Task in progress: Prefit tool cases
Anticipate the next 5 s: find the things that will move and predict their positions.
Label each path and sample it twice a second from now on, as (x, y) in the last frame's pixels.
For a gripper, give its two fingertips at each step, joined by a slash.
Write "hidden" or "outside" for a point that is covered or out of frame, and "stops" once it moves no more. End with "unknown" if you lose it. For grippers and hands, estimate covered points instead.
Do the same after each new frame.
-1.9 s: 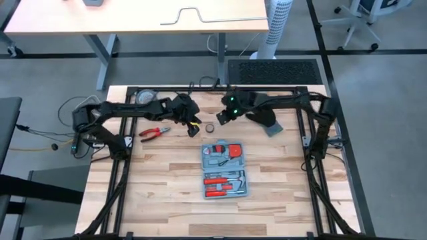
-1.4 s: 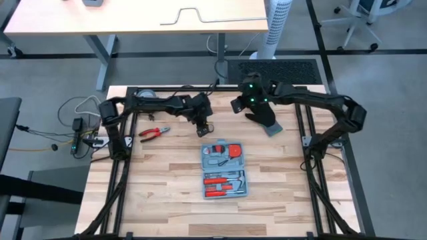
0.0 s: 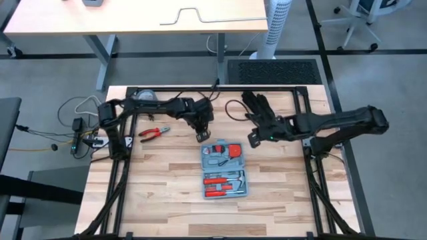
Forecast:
small black tape roll: (207, 130) (209, 151) (211, 151) (209, 150) (208, 149) (206, 148) hidden hidden (205, 150) stops
left gripper: (206, 134)/(209, 127) (209, 157)/(211, 149) (211, 157)/(213, 149) (209, 155)/(211, 148) (208, 154)/(210, 147) (206, 152)/(209, 146) (210, 157)/(212, 150) (214, 159)/(216, 152) (204, 149)/(207, 145) (204, 152)/(207, 149) (209, 153)/(213, 151)
right gripper: (254, 141)/(252, 135) (260, 160)/(258, 154) (260, 159)/(257, 153) (260, 159)/(257, 153) (259, 159)/(257, 152) (259, 159)/(257, 152) (256, 158)/(253, 153) (252, 158)/(250, 155) (252, 153)/(249, 151) stops

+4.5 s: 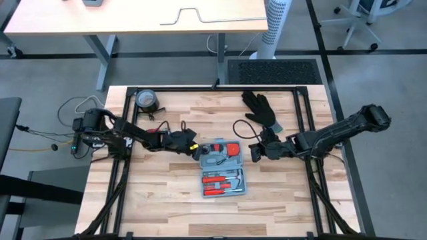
small black tape roll: (205, 150) (206, 149) (205, 148) (205, 149) (206, 151) (206, 156) (206, 158) (206, 158) (214, 159) (223, 159) (225, 159)
open blue tool case with red tools: (222, 169) (222, 168) (222, 168) (222, 169) (222, 172) (222, 173) (222, 173) (222, 173) (227, 175) (233, 178) (234, 179)
left gripper: (204, 152)/(207, 149) (209, 153)/(213, 151) (200, 150)/(202, 146) (199, 152)/(201, 148) (198, 153)/(201, 148) (198, 153)/(200, 149) (197, 159)/(200, 155) (198, 165)/(200, 160) (203, 165)/(205, 162) (207, 165)/(210, 163) (207, 167)/(210, 165)
right gripper: (251, 149)/(249, 146) (250, 151)/(248, 148) (233, 151)/(231, 148) (212, 148)/(210, 145) (207, 148)/(204, 145) (210, 152)/(209, 149) (214, 157)/(212, 153) (213, 157)/(211, 154) (216, 160)/(214, 157) (222, 163)/(220, 160) (226, 166)/(224, 163)

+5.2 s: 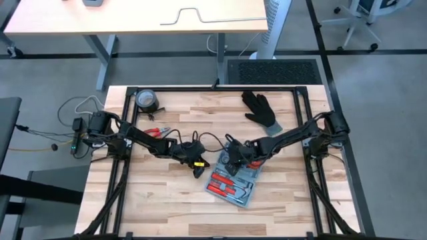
small black tape roll: (225, 159) (232, 162) (233, 166) (233, 169) (235, 169) (236, 169) (236, 167) stops
open blue tool case with red tools: (234, 179) (247, 171) (249, 171) (250, 174) (250, 177) (250, 181) stops
left gripper: (207, 167)/(210, 165) (222, 182)/(225, 180) (224, 184)/(227, 182) (223, 185)/(225, 183) (223, 185)/(225, 183) (222, 185)/(225, 183) (222, 184)/(225, 182) (222, 183)/(225, 181) (223, 181)/(226, 178) (226, 173)/(229, 170) (229, 166)/(232, 163)
right gripper: (227, 168)/(225, 165) (239, 165)/(237, 162) (237, 168)/(235, 166) (233, 172)/(231, 169) (236, 169)/(234, 166) (240, 167)/(238, 163) (240, 167)/(238, 164) (238, 169)/(236, 166) (237, 166)/(235, 162) stops

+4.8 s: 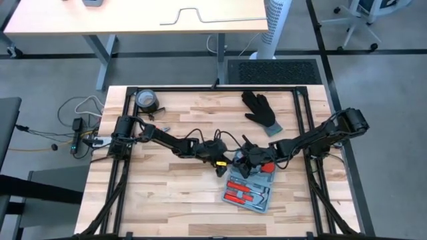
right gripper: (236, 167)/(234, 163) (236, 167)/(234, 164) (236, 167)/(234, 164) (237, 167)/(235, 163) (238, 166)/(236, 163) (238, 166)/(236, 163) (246, 163)/(244, 159) (248, 168)/(246, 164) (246, 164)/(243, 161) (243, 160)/(241, 157) (243, 160)/(241, 158)

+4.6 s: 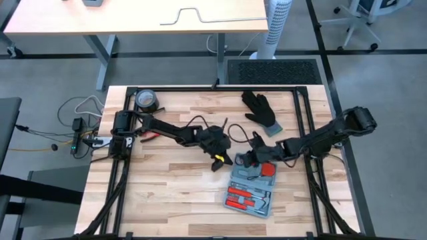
open blue tool case with red tools: (250, 186) (250, 186) (251, 187) (251, 187) (251, 187) (247, 185) (247, 185) (246, 186) (244, 186) (241, 187) (238, 187)

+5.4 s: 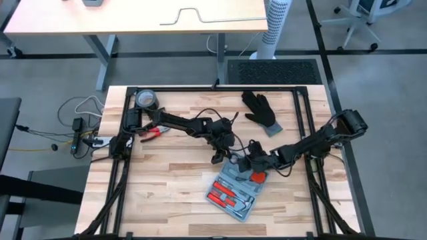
small black tape roll: (234, 159) (232, 159) (232, 159) (229, 159) (218, 159) (208, 160) (206, 161) (204, 156) (203, 153) stops
open blue tool case with red tools: (236, 187) (236, 186) (236, 186) (234, 186) (228, 185) (222, 183) (221, 184) (220, 178) (221, 173) stops
left gripper: (229, 159)/(232, 157) (218, 156)/(220, 153) (211, 163)/(213, 161) (210, 162)/(212, 160) (205, 157)/(208, 155) (199, 153)/(201, 151) (191, 158)/(195, 156) (195, 160)/(198, 158) (186, 153)/(189, 150) (175, 146)/(178, 141) (168, 143)/(171, 138)
right gripper: (238, 163)/(236, 161) (254, 175)/(252, 172) (263, 187)/(262, 183) (258, 187)/(256, 183) (247, 179)/(245, 175) (240, 173)/(239, 170) (242, 177)/(240, 173) (238, 170)/(236, 167) stops

